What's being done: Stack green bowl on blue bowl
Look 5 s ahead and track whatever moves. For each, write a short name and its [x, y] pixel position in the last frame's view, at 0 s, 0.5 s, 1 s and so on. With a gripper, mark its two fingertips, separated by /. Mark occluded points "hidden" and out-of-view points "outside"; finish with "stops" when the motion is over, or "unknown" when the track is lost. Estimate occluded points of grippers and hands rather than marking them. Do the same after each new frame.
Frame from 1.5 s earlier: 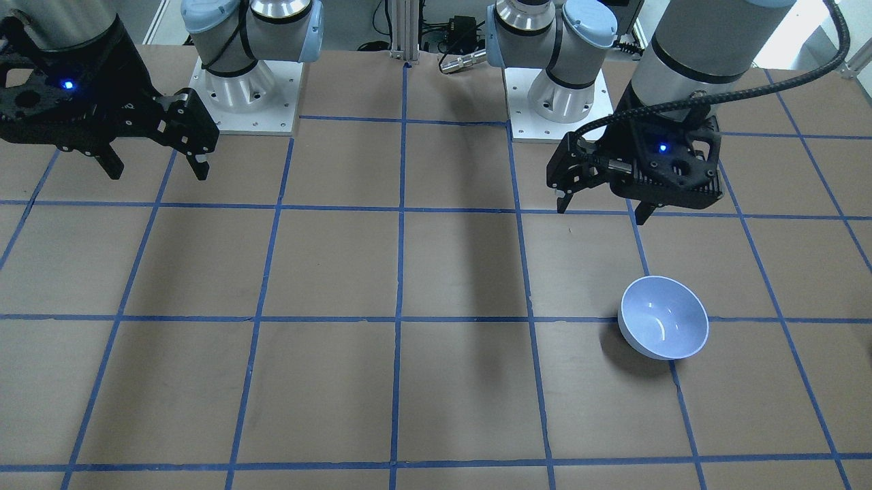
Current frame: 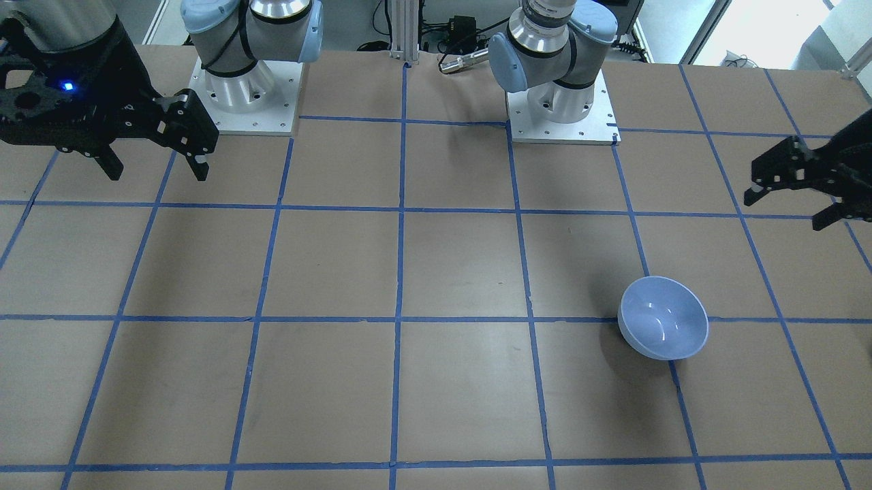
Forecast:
robot's left gripper: [813, 224]/[749, 202] outside/[852, 229] outside outside outside outside outside outside outside [781, 259]/[778, 256] [694, 249]/[692, 246]

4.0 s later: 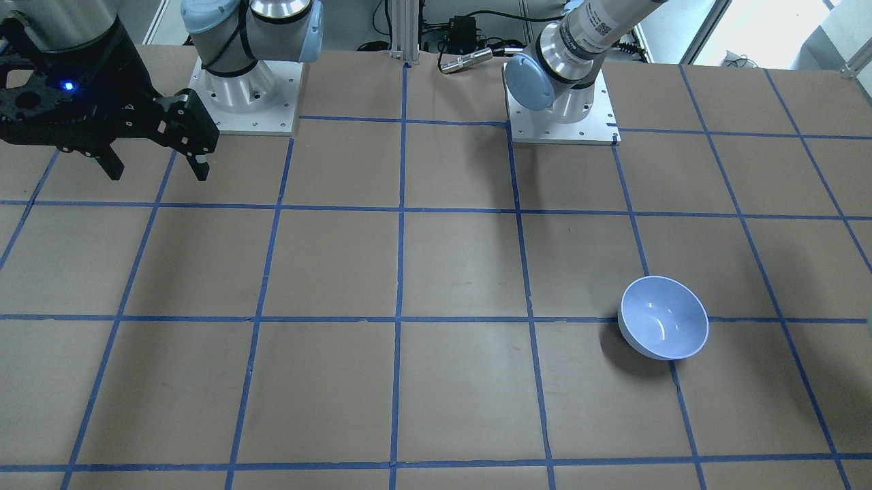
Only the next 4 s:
green bowl: hidden hidden [704, 280] [695, 289] [678, 304] [668, 313] stops
robot's left gripper: outside [791, 261]/[788, 258] [700, 250]/[698, 247] [662, 257]/[660, 254] [661, 279]/[658, 274] [678, 294]/[652, 256] [713, 264]/[672, 220] [699, 230]/[635, 198] [623, 208]/[556, 197]

